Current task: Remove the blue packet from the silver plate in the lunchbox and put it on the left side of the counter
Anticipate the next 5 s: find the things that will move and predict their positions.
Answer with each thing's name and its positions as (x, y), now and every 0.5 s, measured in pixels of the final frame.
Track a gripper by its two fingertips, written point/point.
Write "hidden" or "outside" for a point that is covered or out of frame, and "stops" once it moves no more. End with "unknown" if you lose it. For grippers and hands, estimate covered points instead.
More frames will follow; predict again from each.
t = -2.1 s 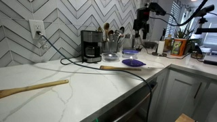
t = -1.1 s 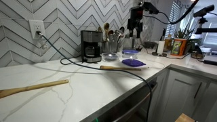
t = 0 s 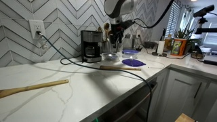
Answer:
gripper: (120, 43)/(115, 48) (119, 46)/(114, 51) (116, 45)/(111, 50) (114, 49)/(110, 53) (111, 51)/(108, 54) (109, 53)/(107, 55) (108, 54)/(107, 56) (108, 55)/(107, 56) (108, 55)/(106, 56) (109, 57)/(107, 58) (108, 58)/(108, 58)

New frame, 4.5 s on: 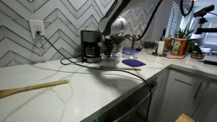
blue packet: (111, 56) (111, 56) (111, 55) (112, 49) (111, 41) (102, 41) (84, 42) (64, 42) (45, 42) (32, 44) hidden
gripper: (109, 57)/(107, 58) (108, 58)/(108, 58) (108, 57)/(108, 57) (109, 46)/(109, 46) (110, 38)/(110, 38) (101, 36)/(101, 37) (82, 37)/(82, 37) (56, 36)/(56, 36) (41, 36)/(41, 36) (39, 36)/(39, 37) outside

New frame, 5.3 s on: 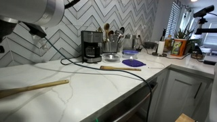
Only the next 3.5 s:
gripper: outside outside outside (3, 79)/(3, 80) (5, 75)/(16, 82) outside/(9, 65) (7, 26)/(17, 41) (38, 27)/(42, 34)

